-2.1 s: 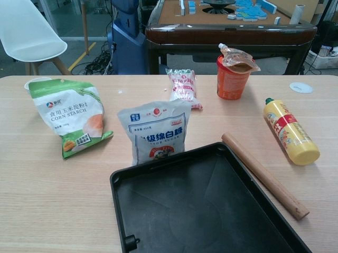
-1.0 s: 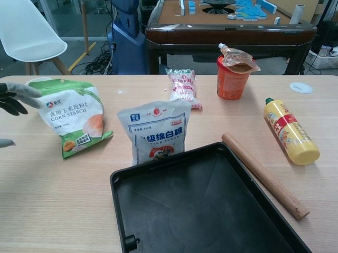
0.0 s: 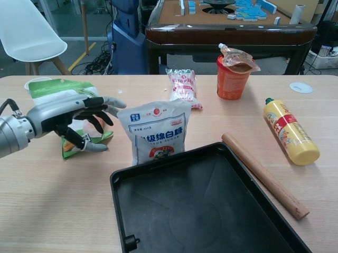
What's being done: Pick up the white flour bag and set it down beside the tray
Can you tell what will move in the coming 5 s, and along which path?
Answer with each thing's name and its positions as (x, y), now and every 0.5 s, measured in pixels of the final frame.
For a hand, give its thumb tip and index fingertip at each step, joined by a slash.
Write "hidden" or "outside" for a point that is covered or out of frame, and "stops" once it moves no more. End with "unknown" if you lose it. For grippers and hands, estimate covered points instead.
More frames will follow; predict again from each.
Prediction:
white bag with blue print: (157, 133) (157, 133) (157, 133) (157, 132) (156, 130) (153, 112) (142, 118) (139, 137) (125, 157) (108, 163) (112, 150)
five-fingered robot hand: (108, 148)/(126, 105) (129, 154)/(142, 112) (146, 155)/(155, 118) (155, 154)/(160, 122) (160, 152)/(158, 124) (154, 134)/(155, 105) (138, 135)/(153, 107) (122, 138)/(150, 122) (108, 152)/(135, 139) (95, 159)/(120, 149) (97, 146)/(122, 134)

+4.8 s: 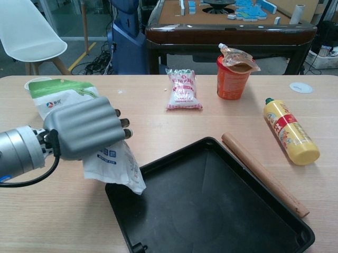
white bag with blue print: (111, 155) (113, 142) (118, 165) (116, 160) (115, 152) (123, 142) (126, 128) (122, 122) (127, 127) (134, 137) (135, 140)
five-fingered robot hand: (97, 151)/(122, 140) (98, 137)/(123, 125) (106, 160)/(131, 146) (104, 156)/(129, 143) (102, 148)/(127, 136) (107, 147)/(130, 127) (117, 145)/(127, 117) (123, 143)/(124, 115) (128, 147)/(128, 118) (129, 146)/(135, 112) (125, 147)/(137, 107)

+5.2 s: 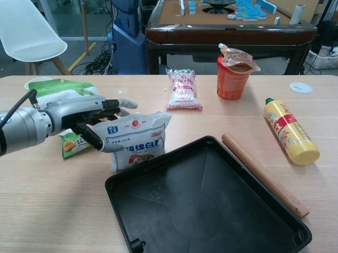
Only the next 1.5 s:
five-fingered robot hand: (124, 147)/(137, 106) (104, 120)/(120, 77) (69, 79)/(83, 35) (6, 56)/(8, 5)

